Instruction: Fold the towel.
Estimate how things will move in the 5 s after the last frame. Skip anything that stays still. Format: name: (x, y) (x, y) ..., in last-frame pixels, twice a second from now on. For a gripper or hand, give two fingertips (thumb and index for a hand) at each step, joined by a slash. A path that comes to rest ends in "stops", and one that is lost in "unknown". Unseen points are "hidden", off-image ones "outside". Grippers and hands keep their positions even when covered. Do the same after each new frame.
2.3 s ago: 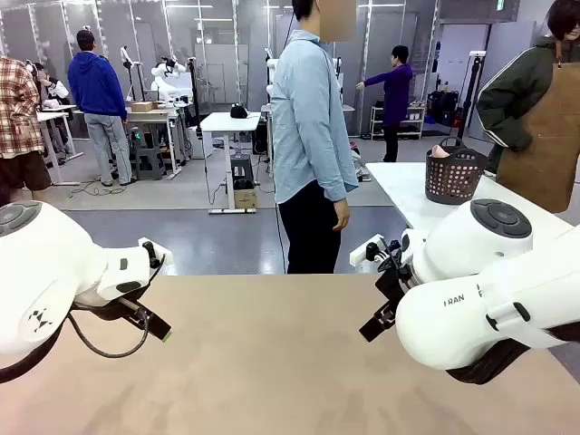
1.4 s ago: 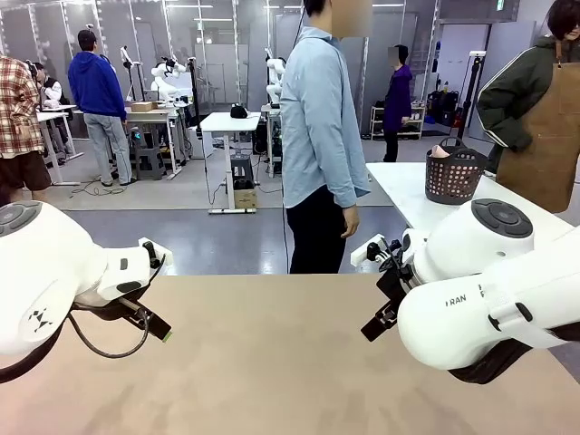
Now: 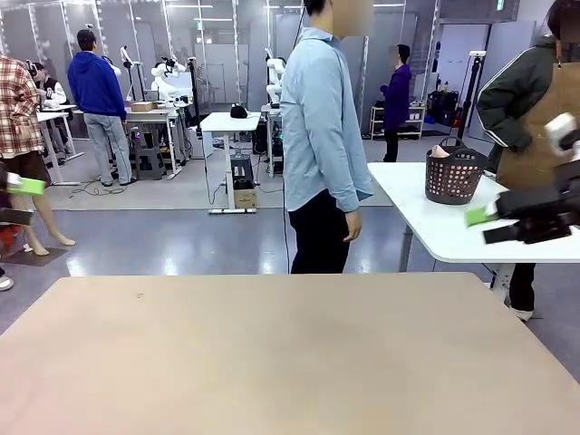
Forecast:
black perforated basket: (455, 174) (455, 174) (455, 174) (455, 174) (455, 174) (455, 174) (452, 175) (439, 178) (404, 189) (348, 208) (346, 211)
pink towel: (452, 174) (452, 174) (452, 174) (452, 174) (452, 174) (452, 174) (450, 175) (437, 179) (403, 192) (347, 211) (345, 217)
hand on the left: (358, 234)/(346, 241) (356, 234)/(344, 241) (357, 233)/(345, 241) (357, 233)/(346, 240) (367, 224)/(358, 231) (423, 177)/(423, 183) (464, 139)/(471, 146) (448, 142)/(449, 149) (409, 149)/(405, 156) (342, 158)/(337, 166) (320, 157)/(314, 167)
hand on the right: outside outside outside outside outside outside outside outside (388, 164)/(393, 170) (364, 169)/(370, 177) (376, 172)/(386, 178)
robot's left gripper: (44, 195)/(34, 218) outside outside outside stops
robot's right gripper: (482, 243)/(464, 224) (562, 226)/(569, 191) outside outside stops

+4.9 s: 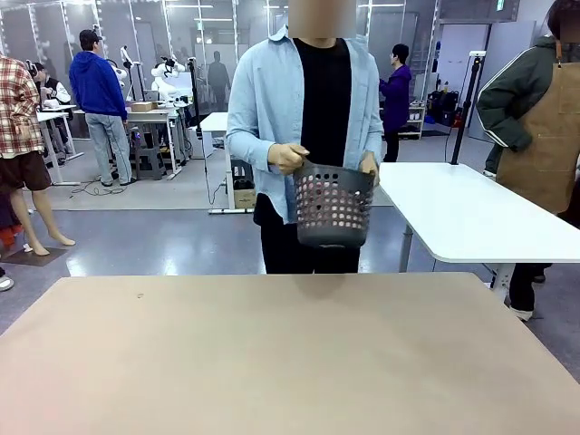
black perforated basket: (333, 205) (391, 236) (424, 267) (420, 266) stops
pink towel: (333, 210) (387, 241) (416, 268) (413, 260) (362, 194) (262, 204) (241, 308) (247, 321) (249, 309) (253, 307) (258, 308)
hand on the left: (308, 152)/(302, 161) (366, 182)/(365, 191) (412, 227)/(430, 230) (415, 219)/(415, 229) (328, 159)/(324, 172) (227, 151)/(224, 163) (232, 249)/(223, 266) (241, 248)/(235, 275) (242, 223)/(236, 258) (242, 242)/(235, 266) (242, 271)/(233, 281)
hand on the right: (364, 169)/(373, 176) (414, 190)/(428, 192) (436, 221)/(450, 220) (431, 217)/(443, 223) (437, 218)/(450, 219) (413, 192)/(430, 189) (327, 197)/(339, 200) (266, 226)/(254, 227) (259, 212)/(252, 220) (281, 205)/(275, 216) (308, 201)/(300, 215)

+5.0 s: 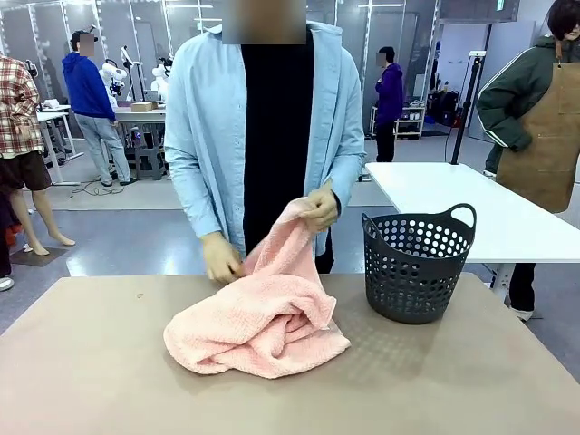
pink towel: (258, 308) (248, 297) (251, 195) (256, 273) (252, 278) (249, 283) (253, 282) (255, 280) stops
hand on the left: (242, 271)/(233, 281) (150, 231)/(138, 238) (156, 38)/(167, 53) (173, 188)/(167, 203) (153, 200)/(152, 214) (137, 211)/(142, 224) (144, 206)/(148, 221) (147, 201)/(150, 217) (146, 200)/(148, 216) (144, 198)/(145, 214) (142, 196)/(143, 212)
hand on the right: (308, 201)/(300, 215) (314, 212)/(309, 222) (339, 48)/(330, 62) (336, 179)/(336, 190) (343, 194)/(339, 207) (350, 208)/(344, 223) (361, 208)/(354, 222) (366, 205)/(359, 220) (368, 203)/(359, 218) (369, 200)/(360, 216) (369, 197)/(360, 212)
robot's left gripper: outside outside outside outside outside outside outside (23, 163)/(12, 129) (22, 157)/(14, 125) (35, 158)/(32, 124) (108, 167)/(126, 135)
robot's right gripper: outside outside outside outside outside outside (556, 149)/(540, 154) (467, 158)/(453, 182) (452, 161)/(440, 188) (445, 158)/(437, 188) (373, 155)/(379, 184)

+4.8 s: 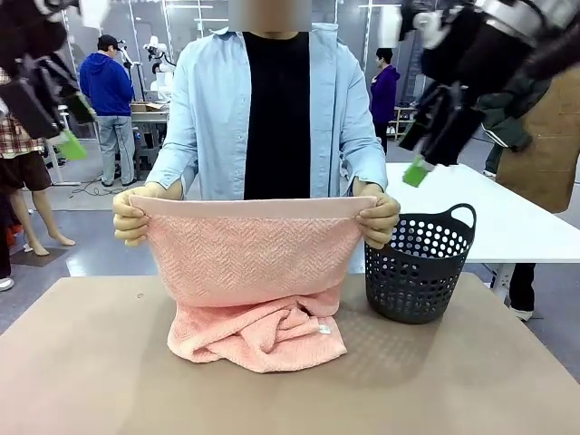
pink towel: (254, 277) (253, 275) (252, 274) (252, 273) (252, 273) (252, 273) (252, 274) (252, 274) (252, 275) (252, 275) (252, 263)
hand on the left: (142, 198)/(144, 213) (140, 195)/(142, 211) (139, 193)/(141, 209) (138, 190)/(140, 207) (139, 189)/(140, 206) (140, 188)/(139, 206) (139, 188)/(136, 207) (136, 190)/(130, 210) (143, 232)/(134, 250) (155, 299)/(147, 315) (176, 279)/(172, 296)
hand on the right: (369, 198)/(360, 214) (370, 194)/(361, 208) (370, 191)/(361, 206) (370, 189)/(361, 204) (369, 188)/(361, 204) (368, 188)/(360, 204) (366, 189)/(362, 206) (365, 189)/(369, 210) (356, 226)/(361, 245) (340, 288)/(343, 301) (323, 255)/(321, 266)
robot's left gripper: (78, 157)/(91, 123) (137, 180)/(155, 150) (154, 198)/(168, 171) (166, 215)/(177, 189) (176, 219)/(177, 217) (176, 222)/(177, 219) stops
robot's right gripper: (403, 152)/(406, 183) (352, 163)/(360, 191) (343, 181)/(350, 208) (338, 196)/(344, 222) (331, 212)/(333, 222) (331, 218)/(331, 219) stops

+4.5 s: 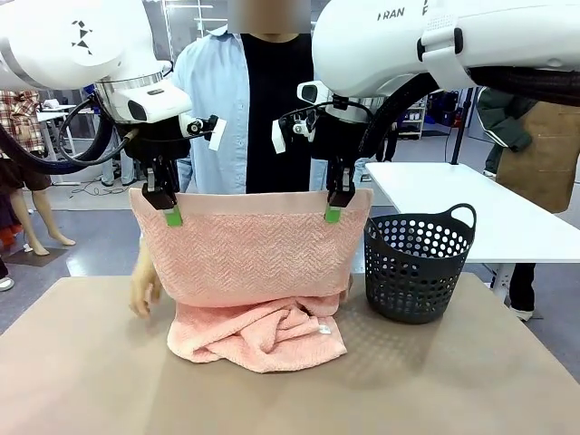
pink towel: (252, 275) (252, 263) (252, 252) (252, 241) (248, 299) (249, 296) (249, 295) (252, 259) (252, 265) (252, 270) (255, 270)
hand on the left: (155, 299)/(147, 315) (176, 279)/(172, 296) (198, 259)/(198, 276) (219, 238)/(223, 256) (202, 227)/(213, 242) (208, 217)/(217, 233) (183, 201)/(188, 217) (194, 159)/(188, 169) (168, 173)/(159, 185) (141, 187)/(130, 201) (141, 188)/(148, 208)
hand on the right: (340, 288)/(343, 301) (323, 255)/(321, 266) (305, 222)/(298, 231) (288, 188)/(276, 196) (338, 211)/(327, 226) (342, 208)/(333, 222) (338, 198)/(332, 213) (351, 160)/(354, 171) (356, 175)/(373, 195) (362, 189)/(392, 218) (356, 188)/(358, 207)

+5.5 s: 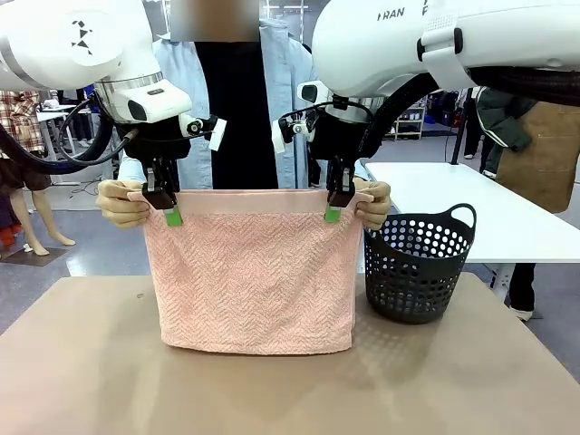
pink towel: (255, 270) (256, 270) (256, 266) (259, 264) (260, 255) stops
hand on the left: (141, 188)/(147, 207) (143, 184)/(149, 203) (145, 182)/(149, 199) (148, 180)/(153, 194) (147, 171)/(154, 183) (148, 168)/(153, 179) (150, 167)/(153, 177) (150, 169)/(150, 179) (150, 169)/(148, 179) (146, 171)/(141, 183) (134, 183)/(118, 196)
hand on the right: (355, 186)/(357, 206) (358, 188)/(356, 205) (359, 185)/(357, 200) (362, 183)/(361, 198) (366, 172)/(364, 187) (368, 170)/(365, 185) (368, 170)/(367, 184) (368, 172)/(366, 186) (367, 172)/(367, 185) (366, 173)/(367, 186) (368, 181)/(373, 197)
robot's left gripper: (176, 224)/(177, 223) (175, 227)/(178, 219) (169, 228)/(179, 206) (163, 202)/(175, 175) (164, 183)/(174, 153) (171, 188)/(179, 158) (176, 200)/(184, 172) (185, 201)/(186, 199) stops
robot's right gripper: (330, 220)/(330, 221) (329, 218)/(330, 223) (329, 199)/(332, 224) (330, 178)/(333, 201) (336, 164)/(340, 186) (338, 160)/(343, 183) (336, 175)/(340, 196) (336, 197)/(337, 198) stops

